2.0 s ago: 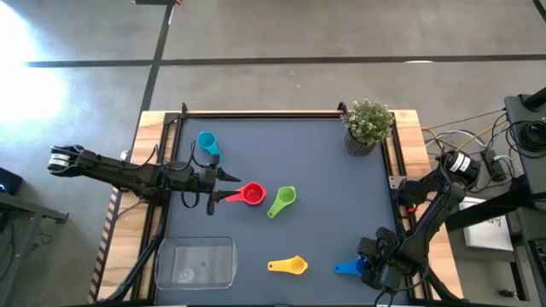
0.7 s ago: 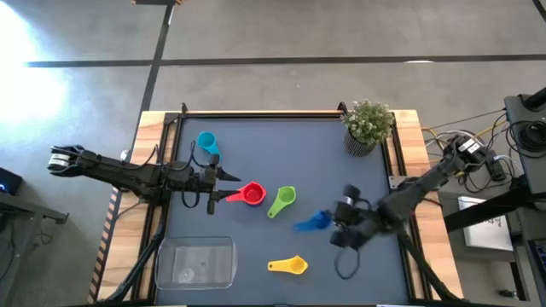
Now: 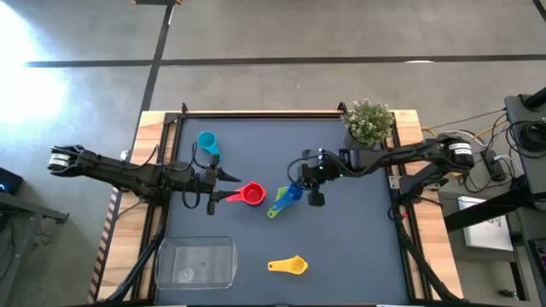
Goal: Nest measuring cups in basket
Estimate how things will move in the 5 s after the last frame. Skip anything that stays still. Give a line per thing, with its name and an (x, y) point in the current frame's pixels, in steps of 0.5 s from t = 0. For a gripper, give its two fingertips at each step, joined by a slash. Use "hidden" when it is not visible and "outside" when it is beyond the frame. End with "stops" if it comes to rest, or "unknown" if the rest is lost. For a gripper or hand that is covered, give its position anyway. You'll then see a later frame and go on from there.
robot's right gripper: (293, 183)/(293, 183) (285, 183)/(285, 183) (284, 187)/(283, 186) (285, 193)/(285, 187) (290, 228)/(289, 223) (293, 239)/(294, 234) (291, 244)/(292, 239) (290, 254)/(290, 249) (296, 262)/(297, 255) stops

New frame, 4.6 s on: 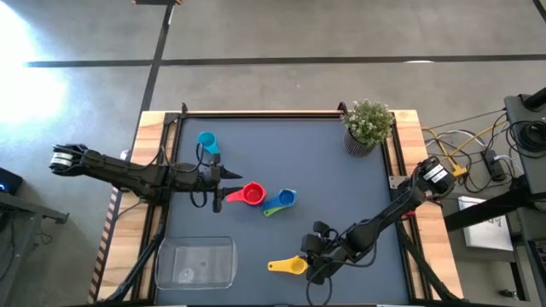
yellow measuring cup: (289, 265) (289, 265) (292, 266) (285, 237) (278, 203) stops
robot's left gripper: (243, 179)/(243, 188) (243, 179)/(244, 188) (243, 179)/(244, 188) (243, 179)/(244, 188) (242, 179)/(243, 188) (242, 179)/(243, 188) (236, 176)/(238, 184) (226, 158)/(230, 165) (209, 146)/(214, 152) (208, 135)/(214, 140) (213, 141)/(219, 145)
robot's right gripper: (299, 258)/(300, 253) (299, 262)/(300, 257) (301, 261)/(301, 261) (292, 225)/(292, 225) (285, 188)/(285, 188) (286, 190)/(286, 188) (289, 206)/(290, 200) (285, 224)/(286, 220) (286, 233)/(286, 228) stops

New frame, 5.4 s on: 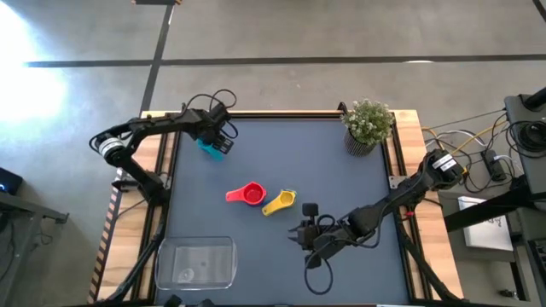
teal measuring cup: (209, 145) (204, 148) (216, 160) (229, 172) (240, 183) (245, 192) stops
robot's left gripper: (213, 141)/(218, 144) (214, 149)/(214, 149) (215, 154)/(215, 154) (232, 182)/(232, 182) (242, 189)/(242, 189) (248, 197)/(248, 198) (245, 191)/(243, 199) (232, 174)/(232, 184) (227, 175)/(226, 184) stops
robot's right gripper: (288, 237)/(288, 232) (288, 237)/(288, 232) (287, 228)/(288, 224) (287, 224)/(288, 221) (288, 222)/(288, 219) (290, 221)/(290, 218) (290, 221)/(290, 218) (282, 219)/(282, 213) (274, 210)/(274, 195) (274, 206)/(274, 191) (273, 210)/(272, 195)

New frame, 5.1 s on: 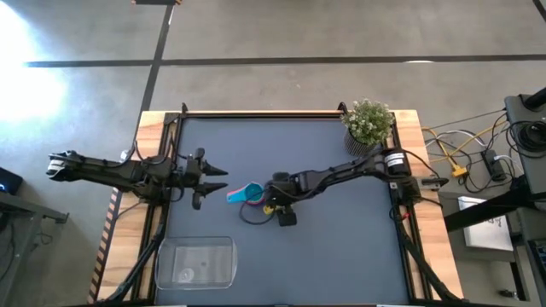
green measuring cup: hidden (283, 204) hidden hidden hidden hidden hidden hidden hidden (247, 192) (247, 192)
yellow measuring cup: (280, 202) (282, 202) (269, 198) (257, 194) (247, 190) stops
robot's left gripper: (228, 174)/(228, 183) (228, 174)/(228, 184) (228, 174)/(228, 183) (227, 170)/(227, 180) (213, 165)/(214, 174) (210, 165)/(210, 174) (213, 167)/(213, 176) (219, 171)/(219, 180) (225, 175)/(226, 183) (234, 182)/(234, 195) (236, 187)/(237, 202)
robot's right gripper: (275, 210)/(273, 196) (277, 208)/(276, 199) (281, 207)/(279, 198) (262, 197)/(261, 189) (237, 194)/(235, 185) (236, 195)/(235, 185) (243, 194)/(242, 180) (253, 207)/(252, 196) (269, 220)/(268, 208) (283, 234)/(282, 222) (286, 242)/(284, 230)

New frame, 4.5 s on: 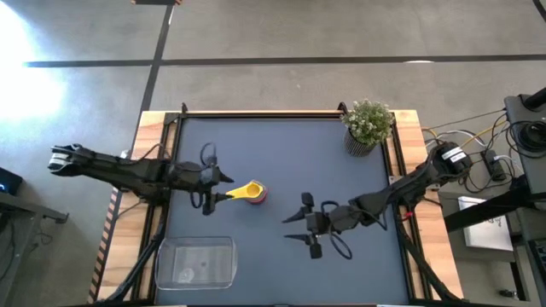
green measuring cup: (247, 192) (247, 192) (250, 194) (248, 196) (236, 193) (224, 202) (211, 211) (204, 215) (210, 202) stops
yellow measuring cup: (246, 191) (246, 191) (248, 192) (247, 193) (235, 189) (223, 197) (210, 206) (201, 214) (195, 215) stops
teal measuring cup: (247, 193) (247, 193) (250, 195) (249, 197) (237, 195) (224, 203) (212, 212) (204, 217) (210, 204) stops
red measuring cup: (247, 194) (247, 194) (251, 196) (250, 199) (238, 196) (225, 206) (212, 215) (204, 218) (211, 206) stops
purple measuring cup: (251, 197) (251, 197) (253, 199) (252, 201) (239, 200) (226, 210) (212, 220) (203, 225) (210, 214) stops
robot's left gripper: (234, 182)/(234, 195) (236, 187)/(237, 202) (241, 189)/(242, 202) (241, 194)/(241, 201) (224, 186)/(224, 193) (205, 189)/(204, 196) (198, 204)/(197, 211) (190, 210)/(190, 211) (197, 195)/(197, 196) (201, 198)/(201, 199) (202, 197)/(202, 197)
robot's right gripper: (283, 234)/(282, 222) (286, 242)/(284, 230) (286, 242)/(284, 230) (286, 242)/(284, 230) (286, 242)/(285, 230) (286, 242)/(284, 230) (286, 241)/(284, 229) (286, 240)/(284, 228) (282, 234)/(281, 222) (254, 213)/(252, 202) (229, 210)/(227, 194)

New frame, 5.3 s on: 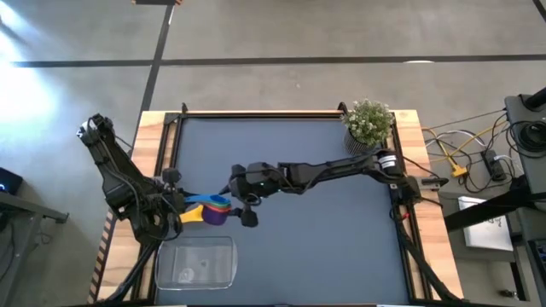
blue measuring cup: (211, 200) (210, 203) (212, 200) (232, 189) (248, 191) (249, 194) stops
green measuring cup: (213, 204) (212, 206) (213, 203) hidden hidden hidden (249, 196) stops
teal measuring cup: (213, 206) (212, 207) (213, 205) (233, 188) (249, 189) (250, 193) stops
red measuring cup: (214, 207) (212, 210) (213, 207) (233, 187) (250, 188) (250, 192) stops
purple measuring cup: (213, 215) (211, 216) (214, 212) (229, 195) hidden hidden hidden hidden hidden hidden hidden
robot's left gripper: (201, 197)/(201, 197) (201, 197)/(201, 198) (201, 193)/(201, 201) (196, 197)/(196, 209) (191, 206)/(191, 214) (193, 202)/(194, 213) (193, 203)/(194, 215) (201, 182)/(204, 194) (202, 176)/(207, 187) (199, 193)/(201, 205) (201, 190)/(203, 201)
robot's right gripper: (223, 212)/(220, 193) (218, 217)/(215, 207) (221, 211)/(220, 209) (248, 197)/(248, 195) (257, 201)/(257, 199) (258, 202)/(258, 198) (258, 210)/(257, 203) (247, 209)/(246, 200) (223, 209)/(222, 200) (231, 212)/(230, 203) (243, 232)/(242, 224)

